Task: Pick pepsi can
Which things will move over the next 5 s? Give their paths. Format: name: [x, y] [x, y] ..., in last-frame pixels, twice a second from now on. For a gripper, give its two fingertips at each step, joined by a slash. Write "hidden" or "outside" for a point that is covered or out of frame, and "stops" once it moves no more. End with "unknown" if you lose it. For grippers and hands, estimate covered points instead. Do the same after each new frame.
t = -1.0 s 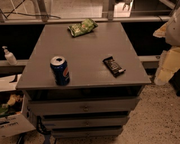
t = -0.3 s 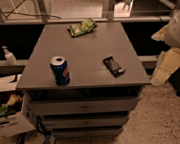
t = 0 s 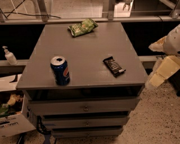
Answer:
robot gripper: [149, 47]/[147, 87] [139, 53]/[135, 89] [130, 53]/[127, 89] [132, 53]/[128, 89] [127, 53]/[123, 89] [115, 50]/[106, 86] [102, 49]/[89, 86] [95, 51]/[80, 88] [88, 53]/[70, 90] [79, 55]/[60, 91] [72, 56]/[50, 92]

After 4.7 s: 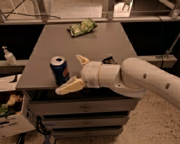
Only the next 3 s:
blue Pepsi can: [60, 71] [60, 71] [58, 72] [54, 73] [54, 71] [58, 64] [66, 50]
robot gripper: [76, 56]/[56, 92] [69, 56]/[47, 91] [62, 59]/[44, 87] [55, 65]/[43, 81] [54, 63]/[44, 76] [59, 56]/[49, 68] [66, 43]/[56, 54]

